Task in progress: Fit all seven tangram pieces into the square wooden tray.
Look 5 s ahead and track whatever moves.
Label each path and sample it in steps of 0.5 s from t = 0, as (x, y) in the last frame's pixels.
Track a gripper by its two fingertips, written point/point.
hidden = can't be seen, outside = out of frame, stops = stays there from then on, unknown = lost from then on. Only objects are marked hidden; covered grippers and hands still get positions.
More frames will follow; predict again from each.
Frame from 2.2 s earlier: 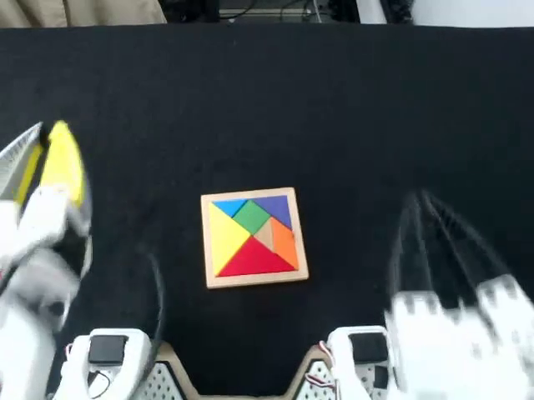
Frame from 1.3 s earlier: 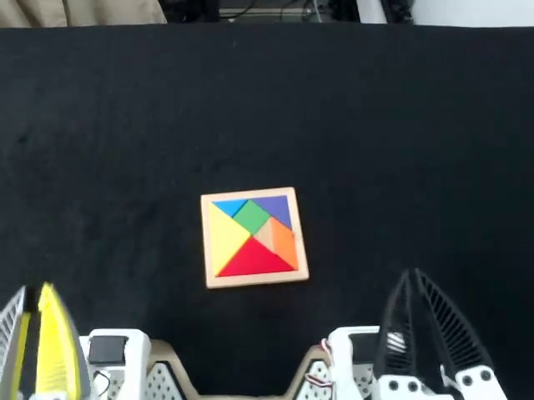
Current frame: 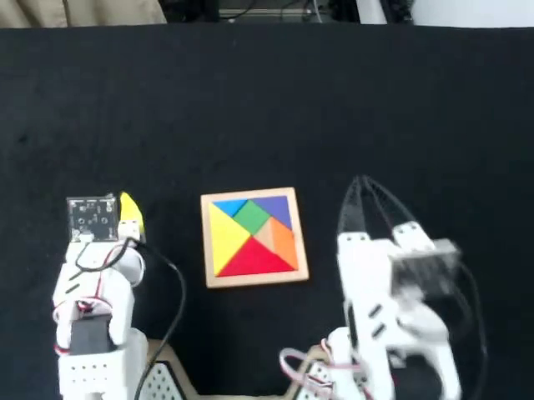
left gripper: (111, 194)/(124, 193) (118, 217)/(130, 216) (125, 244)/(137, 242) (129, 257)/(140, 256) (126, 259)/(137, 258) (120, 261)/(131, 259) stops
right gripper: (357, 177)/(365, 175) (359, 199)/(366, 198) (350, 231)/(356, 230) (342, 252)/(349, 251) (337, 257)/(344, 256) (331, 259)/(338, 257) stops

